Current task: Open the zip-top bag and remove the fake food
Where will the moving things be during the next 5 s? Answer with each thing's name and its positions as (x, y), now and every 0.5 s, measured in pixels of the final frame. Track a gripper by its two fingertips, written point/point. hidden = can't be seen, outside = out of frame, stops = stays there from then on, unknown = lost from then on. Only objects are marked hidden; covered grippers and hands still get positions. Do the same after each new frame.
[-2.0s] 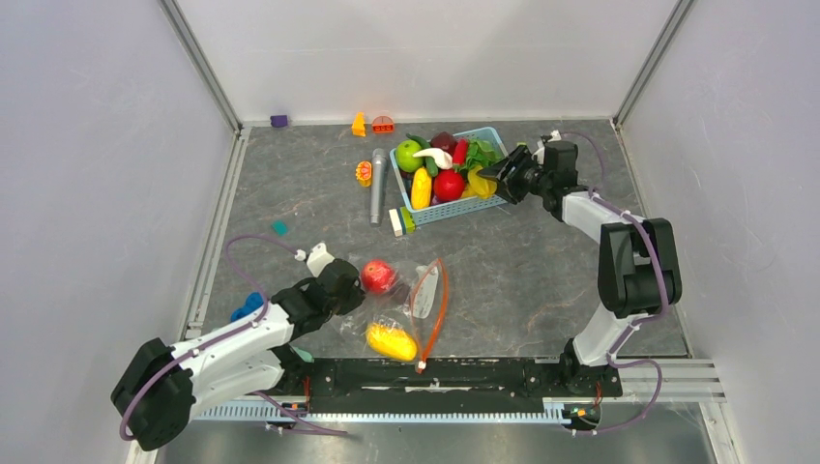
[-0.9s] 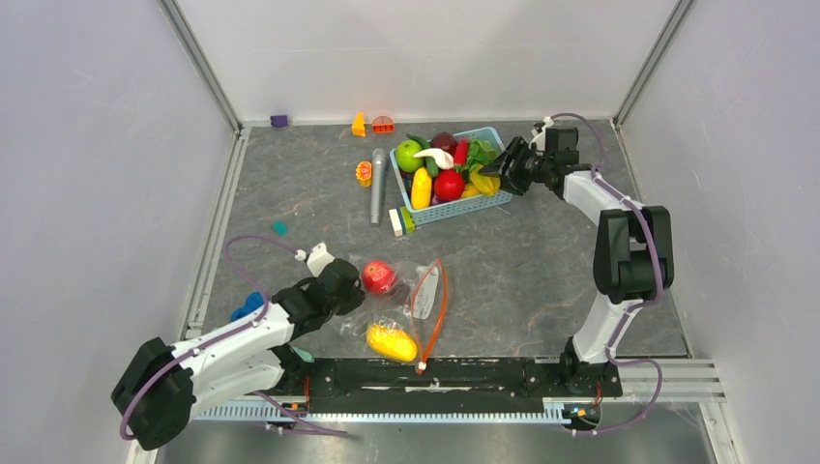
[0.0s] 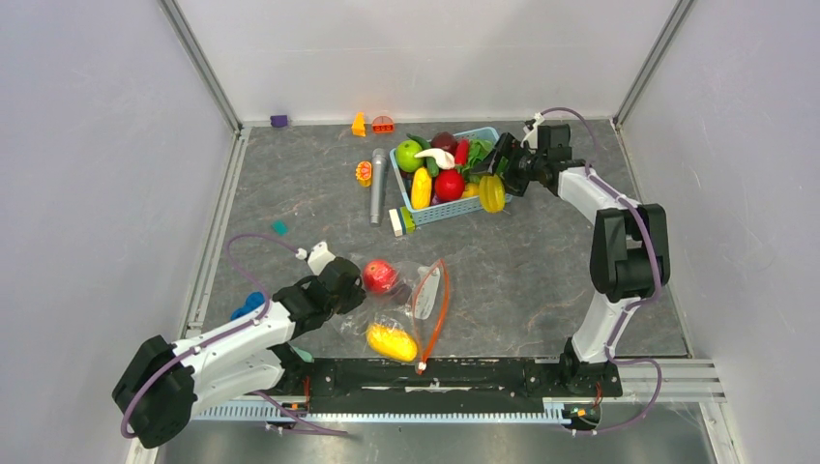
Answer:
yellow star fruit: (492, 194) (473, 248) (467, 263) (465, 268) (469, 271) (473, 272) (478, 272) (480, 272) (479, 272) (482, 239) (486, 203)
robot's right gripper: (474, 172)/(493, 186) (485, 178)/(507, 187) (464, 229)/(493, 221) (460, 253)/(489, 245) (459, 256)/(482, 254) (460, 265)/(484, 263) (467, 268)/(486, 264) (470, 264)/(492, 257) (470, 263)/(489, 258) (472, 264)/(486, 259) (472, 221)/(486, 218)

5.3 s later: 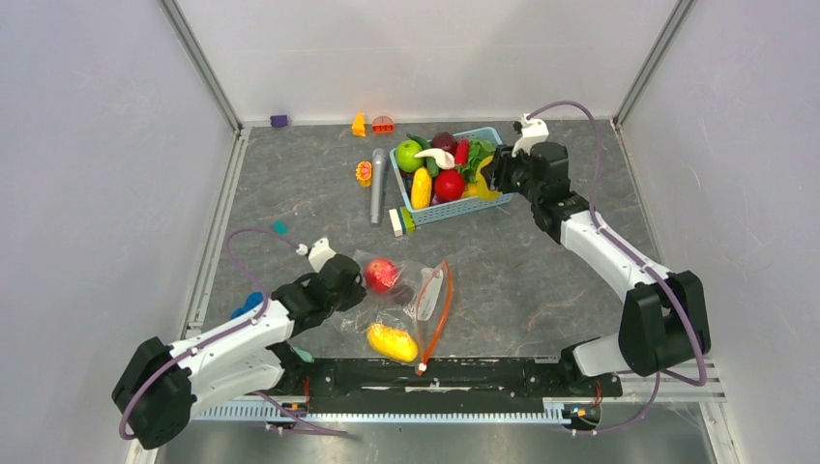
robot's right gripper: (485, 169)/(499, 167) (485, 158)/(499, 156) (480, 161)/(493, 159) (474, 166)/(488, 162) (473, 166)/(486, 162) (472, 168)/(486, 164) (472, 169)/(487, 165) (464, 173)/(493, 164) (464, 162)/(496, 151) (483, 164)/(514, 162) (455, 279)/(462, 273)

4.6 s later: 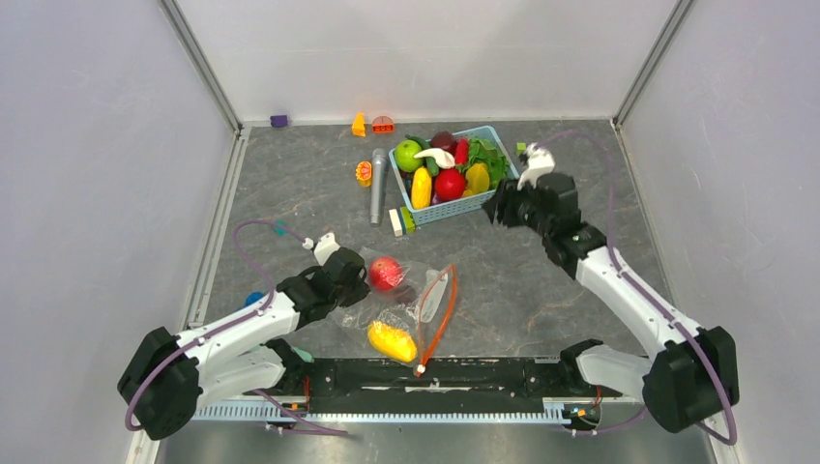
yellow mango: (392, 341) (392, 341) (393, 341) (402, 333) (409, 332) (412, 332) (403, 334) stops
red pomegranate: (386, 274) (386, 274) (387, 274) (402, 277) (405, 284) (404, 288) (400, 289) (402, 290) (406, 290) stops
small dark red fruit: (405, 295) (405, 295) (406, 295) (416, 304) (430, 308) (436, 311) (427, 311) (423, 313) (424, 314) hidden hidden
robot's left gripper: (367, 286)/(367, 286) (368, 286)/(368, 286) (368, 286)/(368, 286) (386, 272)/(386, 272) (386, 273)/(386, 273) (374, 290)/(374, 290) (371, 298)/(371, 298) (377, 301)/(377, 301) (386, 301)/(386, 301) (393, 302)/(393, 302) (396, 304)/(396, 304)
robot's right gripper: (483, 205)/(499, 203) (447, 286)/(453, 280) (429, 314)/(433, 309) (437, 313)/(441, 308) (437, 315)/(446, 305) (436, 321)/(441, 315) (432, 334)/(435, 331) (421, 332)/(424, 328) (415, 337)/(421, 332) (406, 339)/(418, 328) (396, 337)/(412, 331)

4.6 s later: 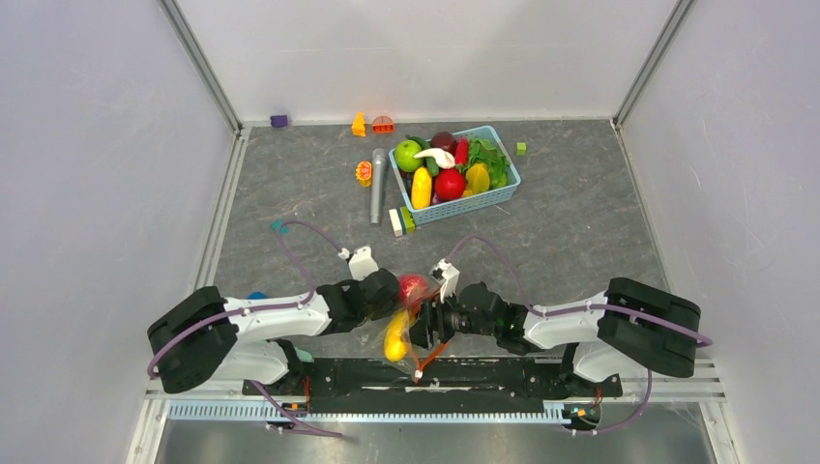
yellow mango: (398, 335) (398, 336) (398, 336) (413, 328) (435, 302) (457, 267) hidden hidden (511, 163) stops
robot's left gripper: (394, 302)/(394, 302) (397, 305)/(397, 305) (398, 307)/(398, 307) (385, 313)/(385, 313) stops
robot's right gripper: (402, 338)/(415, 326) (395, 337)/(413, 333) (393, 336)/(411, 334) (410, 330)/(425, 327) (429, 326)/(442, 319) (439, 290)/(456, 283) (496, 196)/(521, 196) (515, 165)/(539, 167) (502, 166)/(524, 164) (496, 169)/(518, 167) (495, 168)/(516, 166)

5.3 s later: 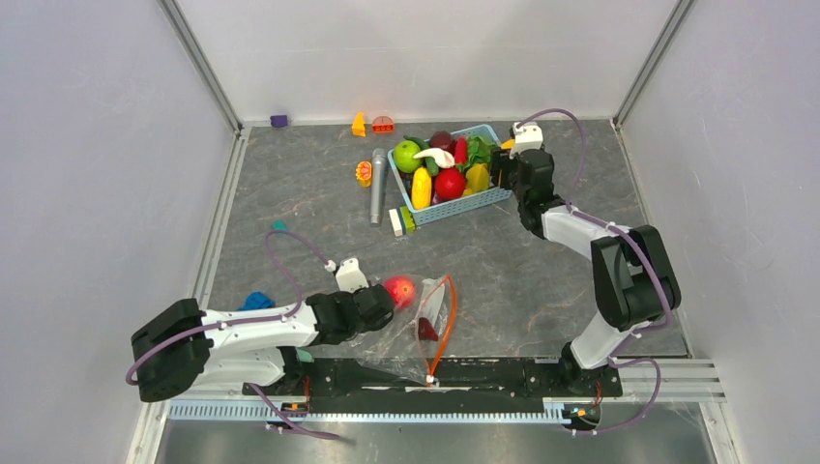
robot's right gripper: (493, 165)/(519, 162) (489, 162)/(521, 159) (493, 161)/(514, 158) (492, 162)/(513, 159) (492, 165)/(513, 162) (492, 163)/(512, 161) (492, 164)/(515, 162) (491, 171)/(523, 167) (494, 162)/(528, 158) (499, 163)/(521, 161) (457, 287)/(467, 276)

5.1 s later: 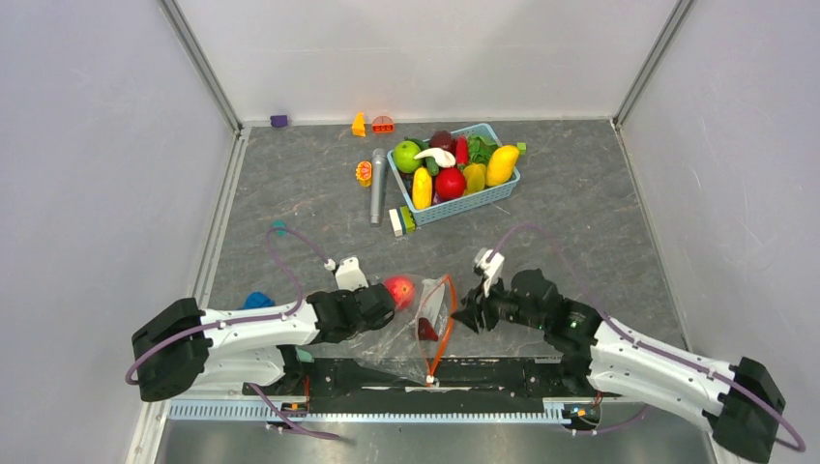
small dark red fruit: (427, 329) (427, 329) (427, 329) (427, 329) (428, 329) (428, 329) (422, 328) (419, 325) (429, 319) (441, 285) hidden
robot's right gripper: (451, 314)/(459, 302) (431, 351)/(441, 325) (420, 343)/(433, 313) (420, 337)/(429, 318) (430, 329)/(439, 312) (429, 339)/(439, 319) (412, 336)/(424, 308) (414, 332)/(421, 315) (429, 333)/(436, 316) (435, 269)/(447, 256) (390, 203)/(402, 189)

